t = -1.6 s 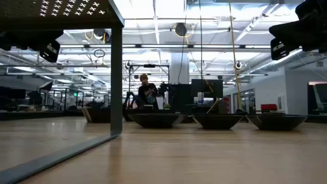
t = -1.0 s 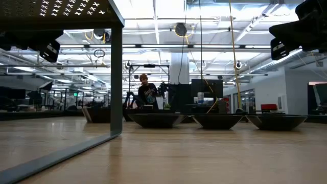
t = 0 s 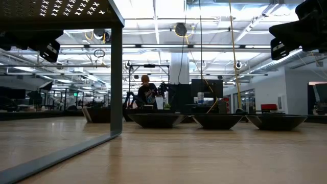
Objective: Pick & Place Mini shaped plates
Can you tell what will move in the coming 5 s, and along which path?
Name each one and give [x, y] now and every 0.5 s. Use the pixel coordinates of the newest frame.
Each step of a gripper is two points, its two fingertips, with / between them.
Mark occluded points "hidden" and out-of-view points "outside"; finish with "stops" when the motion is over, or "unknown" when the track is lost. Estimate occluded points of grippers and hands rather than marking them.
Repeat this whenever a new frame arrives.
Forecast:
robot's left gripper: [69, 38]/[65, 35] [69, 38]/[65, 35] [69, 38]/[65, 35] [69, 38]/[65, 35] [69, 38]/[65, 35] [69, 38]/[65, 35] [74, 39]/[71, 36] [74, 38]/[71, 36] [74, 39]/[72, 38] [76, 41]/[73, 40] [76, 41]/[73, 40]
robot's right gripper: [272, 36]/[272, 36] [272, 36]/[272, 36] [272, 36]/[272, 36] [272, 36]/[272, 36] [272, 36]/[272, 36] [272, 36]/[272, 36] [272, 27]/[272, 27] [272, 8]/[272, 8] [258, 35]/[254, 43] [273, 81]/[272, 83] [283, 111]/[281, 110]

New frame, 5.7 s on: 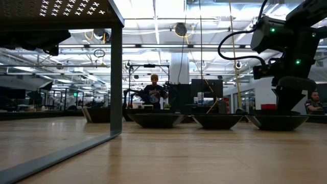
small black dish: hidden [248, 102] [212, 51] [187, 17] [183, 8] [183, 5] hidden hidden hidden hidden hidden
robot's left gripper: [76, 40]/[73, 39] [74, 33]/[71, 30] [77, 23]/[71, 16] [106, 27]/[100, 12] [158, 8]/[167, 4] outside [164, 4]/outside outside outside outside outside
robot's right gripper: [279, 112]/[279, 112] [258, 97]/[258, 97] [217, 47]/[217, 47] [195, 17]/[195, 17] [193, 5]/[193, 5] outside outside outside [200, 3]/[201, 2] [201, 6]/[203, 6] [201, 7]/[203, 6]

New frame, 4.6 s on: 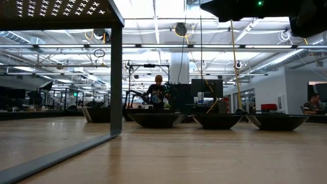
black faceted mini plate: [277, 122] [277, 122] [277, 122] [277, 122] [277, 122] [277, 122] [277, 122] [277, 122] [277, 122] [276, 122] [271, 118]
robot's left gripper: outside outside outside outside outside outside [123, 1]/outside [159, 34]/[167, 29] [157, 3]/outside stops
robot's right gripper: [201, 6]/[203, 6] [201, 7]/[203, 6] [200, 8]/[202, 8] [200, 8]/[202, 8] [199, 8]/[201, 8] [190, 21]/[192, 17] [241, 44]/[227, 45] [279, 79]/[263, 79] [307, 110]/[279, 108] [307, 115]/[293, 113] [303, 119]/[297, 118]

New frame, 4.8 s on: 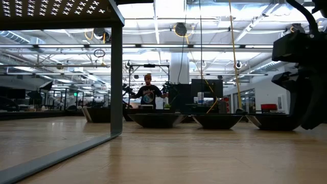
black faceted mini plate: [276, 122] [263, 112] [252, 106] [248, 113] [244, 120] [244, 124] [247, 121] [251, 118] [229, 84] [190, 30] [188, 32]
black faceted mini plate: [217, 122] [207, 120] [199, 119] [201, 119] [202, 120] stops
black faceted mini plate: [157, 121] [155, 120] [152, 120] stops
robot's left gripper: [156, 3]/outside [156, 3]/outside outside outside outside outside outside outside outside [156, 15]/[166, 4] [158, 23]/[171, 11]
robot's right gripper: [307, 121]/[297, 119] [298, 116]/[297, 116] [270, 72]/[270, 72] [242, 57]/[239, 57] [240, 48]/[236, 50] [254, 109]/[241, 106] [252, 118]/[246, 117] [252, 116]/[252, 116] [218, 36]/[218, 36] [203, 14]/[203, 14] [199, 16]/[199, 16]

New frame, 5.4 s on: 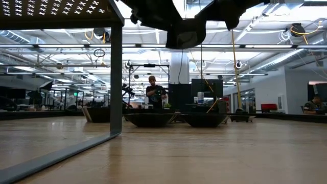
robot's left gripper: [175, 30]/[186, 27] [177, 28]/[186, 28] [181, 24]/[184, 25] [179, 18]/[179, 18] outside outside outside outside outside outside outside
robot's right gripper: [196, 17]/[196, 17] [198, 15]/[198, 15] [198, 15]/[198, 15] [199, 9]/[200, 8] outside outside outside outside outside outside [209, 2]/[210, 1]

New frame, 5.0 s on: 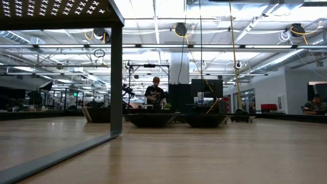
black faceted mini plate: [203, 120] [203, 120] [203, 120] [206, 118] [215, 113] [211, 121] [210, 121] [206, 121] [204, 121] [198, 122] [198, 122]
robot's right gripper: [209, 2]/[210, 1] [214, 63]/[209, 62] [214, 93]/[207, 90] [224, 109]/[217, 104] [231, 125]/[221, 119] [240, 96]/[230, 94] [230, 105]/[233, 106] [233, 103]/[235, 110] [227, 109]/[231, 110] [217, 90]/[214, 92] [202, 61]/[202, 61]

